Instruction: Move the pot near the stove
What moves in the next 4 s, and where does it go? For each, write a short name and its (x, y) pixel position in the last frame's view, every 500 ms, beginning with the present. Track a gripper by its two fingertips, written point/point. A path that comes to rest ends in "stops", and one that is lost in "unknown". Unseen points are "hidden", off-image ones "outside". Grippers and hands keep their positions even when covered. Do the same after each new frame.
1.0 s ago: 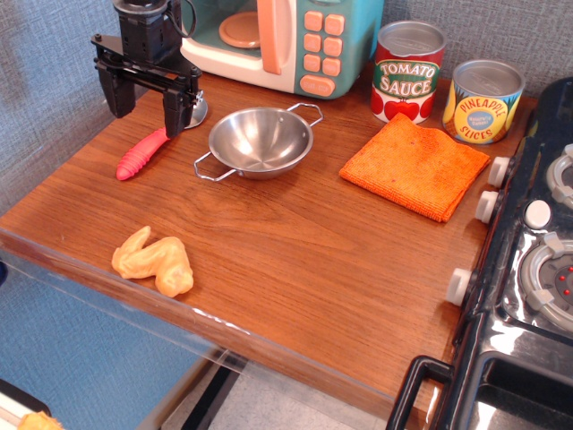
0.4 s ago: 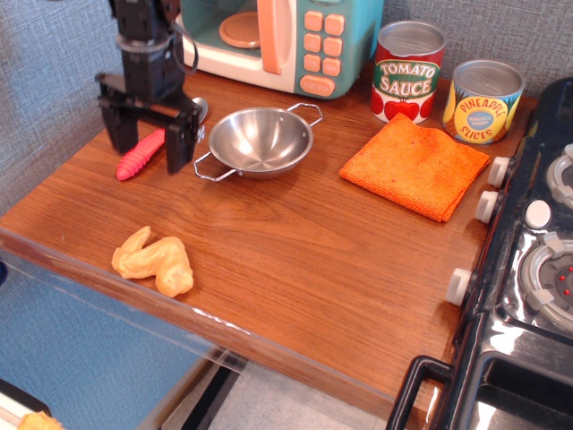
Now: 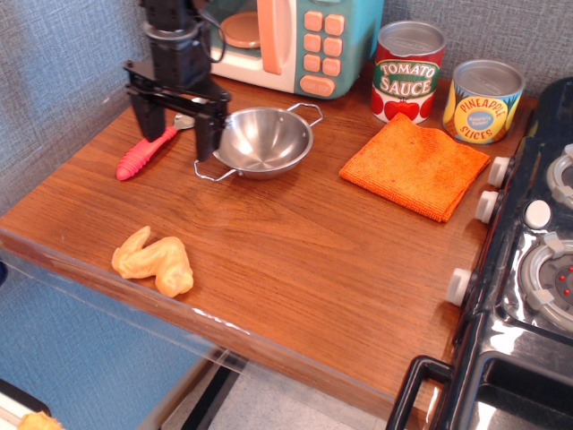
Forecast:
silver two-handled pot: (261, 142) (257, 143) (253, 142) (283, 169) (312, 211) (329, 264) (318, 283) stops
black robot gripper: (153, 140)/(204, 160) (180, 140)/(230, 160) (201, 144)/(244, 162) (230, 158)/(253, 168) (262, 170)/(275, 177) (276, 221)/(293, 231) (262, 239)/(286, 254) (234, 170)/(288, 200) (216, 119)/(271, 145)

